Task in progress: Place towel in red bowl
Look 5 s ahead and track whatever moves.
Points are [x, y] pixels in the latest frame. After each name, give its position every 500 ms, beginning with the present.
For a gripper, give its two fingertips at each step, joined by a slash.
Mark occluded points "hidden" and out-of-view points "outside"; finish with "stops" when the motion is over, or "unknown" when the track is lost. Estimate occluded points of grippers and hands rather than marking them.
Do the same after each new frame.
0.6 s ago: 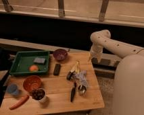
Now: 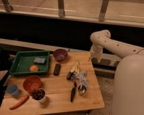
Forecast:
grey-blue towel: [81, 78] [81, 78] [81, 78] [81, 78] [81, 78] [81, 78] [81, 78] [83, 78] [80, 75] [71, 71] [61, 72]
robot's right gripper: [89, 61]/[100, 61] [89, 61]/[100, 61] [89, 61]/[100, 61] [89, 61]/[100, 62] [84, 68]/[94, 67] [81, 73]/[92, 72] [80, 77]/[90, 76] [83, 77]/[86, 76] [83, 70]/[84, 70] [70, 65]/[71, 65] [61, 67]/[62, 67]

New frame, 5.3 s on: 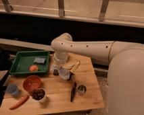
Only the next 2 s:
grey-blue towel: [61, 72] [55, 73] [39, 83] [25, 87] [28, 84]
robot's right gripper: [61, 67]/[61, 67] [55, 69]/[55, 68] [38, 78]/[38, 78] [23, 84]/[24, 81] [23, 85]/[30, 75]

